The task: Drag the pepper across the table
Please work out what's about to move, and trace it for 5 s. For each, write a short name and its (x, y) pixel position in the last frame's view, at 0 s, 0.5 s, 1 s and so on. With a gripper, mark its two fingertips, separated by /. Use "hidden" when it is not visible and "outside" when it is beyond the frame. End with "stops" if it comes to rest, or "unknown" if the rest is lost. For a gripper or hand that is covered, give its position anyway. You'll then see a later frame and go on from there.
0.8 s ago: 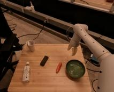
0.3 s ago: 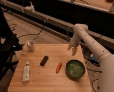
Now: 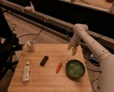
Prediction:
robot's right gripper: (73, 56)/(68, 50) (73, 56)/(68, 50) (73, 56)/(68, 50) (70, 56)/(65, 50) (61, 57)/(54, 51) (60, 59)/(53, 54) (59, 63)/(52, 58) (60, 66)/(53, 61) (61, 67)/(54, 62) (61, 68)/(55, 62) (62, 68)/(56, 63)

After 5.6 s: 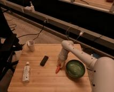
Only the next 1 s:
red pepper: (59, 68) (58, 68) (56, 66)
robot's right gripper: (60, 67)/(59, 66) (59, 66)/(58, 66) (56, 64)/(56, 64)

